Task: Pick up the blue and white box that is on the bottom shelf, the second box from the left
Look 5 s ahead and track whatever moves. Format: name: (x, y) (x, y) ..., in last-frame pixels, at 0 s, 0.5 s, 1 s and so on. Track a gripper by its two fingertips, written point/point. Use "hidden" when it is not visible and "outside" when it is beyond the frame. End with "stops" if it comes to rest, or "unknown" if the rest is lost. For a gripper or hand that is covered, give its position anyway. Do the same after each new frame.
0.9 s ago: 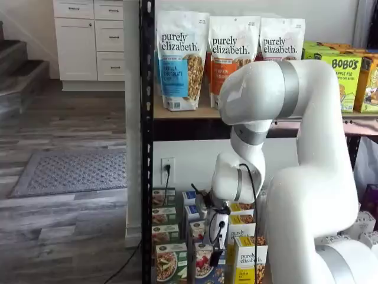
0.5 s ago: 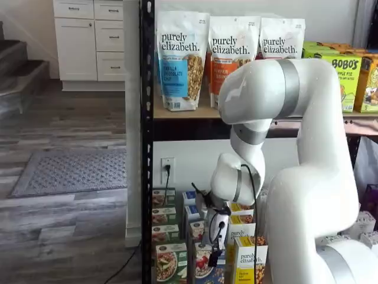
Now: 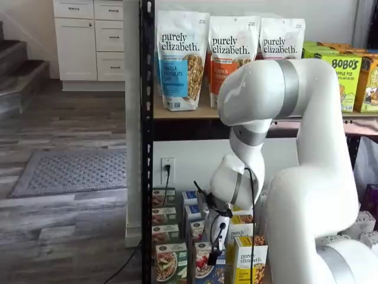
robot gripper: (211, 265)/(208, 249) (211, 262)/(207, 247) (211, 260)/(207, 246) (210, 259)/(206, 245) (207, 261)/(205, 246) (207, 261)/(204, 246) (208, 262)/(206, 247) (210, 264)/(207, 250) (210, 267)/(208, 253) (211, 269)/(209, 255) (211, 270)/(209, 257)

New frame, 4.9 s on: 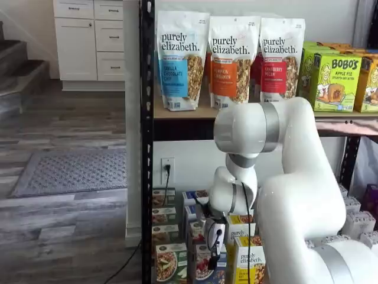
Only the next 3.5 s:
blue and white oatmeal box: (210, 268) (211, 269) (211, 270) (211, 271) (212, 272) (214, 276) (221, 282) (226, 275)
robot gripper: (211, 270)/(209, 256) (210, 269)/(209, 260) (209, 268)/(209, 262) (209, 268)/(209, 263) (210, 270)/(210, 264) (213, 275)/(213, 269) (219, 280)/(218, 275) (223, 273)/(223, 267)

